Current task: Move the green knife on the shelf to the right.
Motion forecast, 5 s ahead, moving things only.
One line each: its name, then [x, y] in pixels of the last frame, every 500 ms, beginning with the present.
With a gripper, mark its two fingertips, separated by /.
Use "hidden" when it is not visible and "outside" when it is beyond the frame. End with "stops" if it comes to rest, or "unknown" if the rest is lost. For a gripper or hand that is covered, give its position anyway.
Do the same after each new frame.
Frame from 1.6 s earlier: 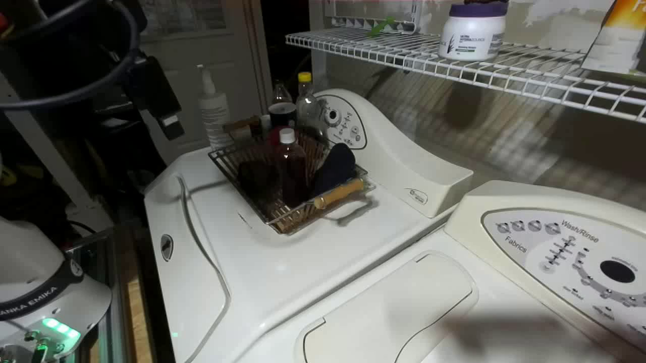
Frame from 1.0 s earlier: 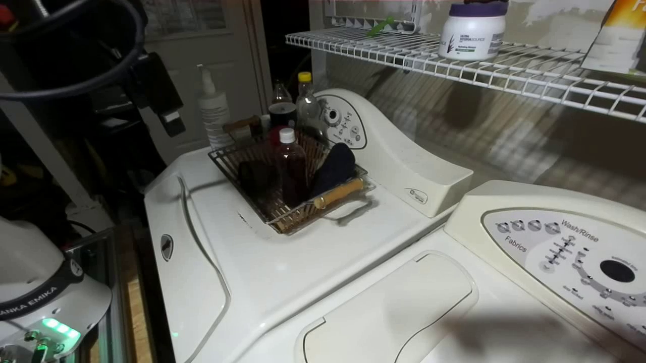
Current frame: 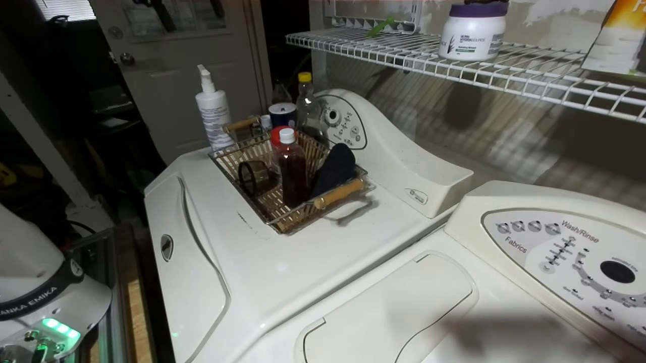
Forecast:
gripper: [221, 16]/[176, 30] outside/[219, 13] outside/[227, 10] outside/[231, 7] outside/[258, 5] outside/[280, 19] outside/[307, 12] outside/[325, 19] outside/[336, 21] outside/[339, 22] [385, 8]/[362, 35]

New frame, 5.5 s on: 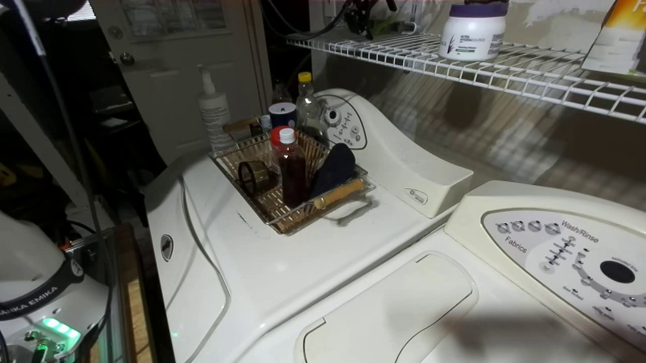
gripper: [392, 10]/[371, 37] [393, 13]/[381, 30] [389, 20]/[388, 21] [389, 20]/[389, 20] [394, 15]/[394, 15] [404, 7]/[403, 8] outside/[392, 16] [400, 4]/[381, 33] [399, 16]/[387, 36] [398, 28]/[395, 34] [402, 25]/[400, 28]

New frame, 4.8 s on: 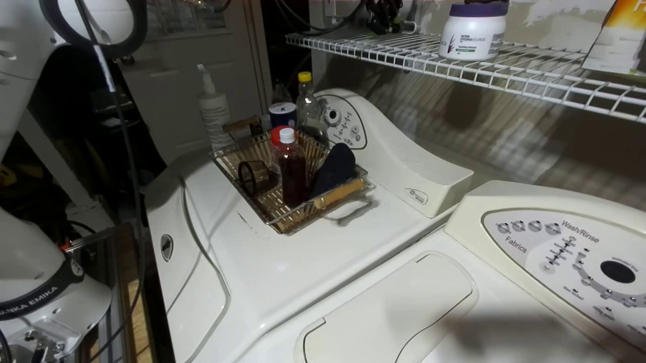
green knife: [384, 27] [387, 23] [391, 20] [397, 18] [398, 17] [402, 17] [407, 14] [407, 13] [414, 15] [418, 19] [421, 24]
gripper: [398, 29]/[396, 32] [409, 16]/[407, 19] [419, 10]/[417, 13] [426, 8]/[424, 11] [419, 9]/[417, 13] [424, 4]/[421, 8] [420, 0]/[417, 4] [419, 2]/[417, 5] [425, 4]/[422, 8] [427, 16]/[424, 20] [436, 26]/[432, 29]

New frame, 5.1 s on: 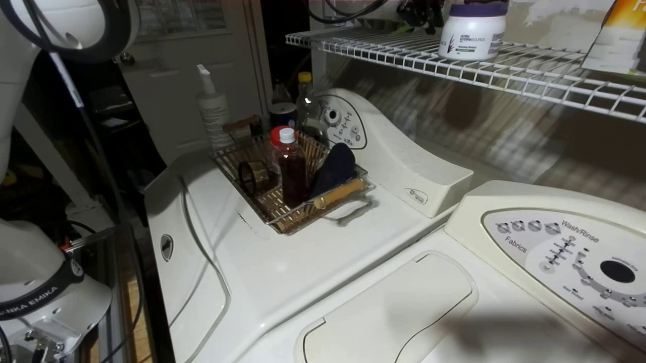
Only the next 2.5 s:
green knife: [422, 25] [425, 33] [426, 40] stops
gripper: [439, 26]/[432, 33] [448, 18]/[426, 40] [443, 3]/[413, 31] outside/[391, 1] outside outside/[355, 2]

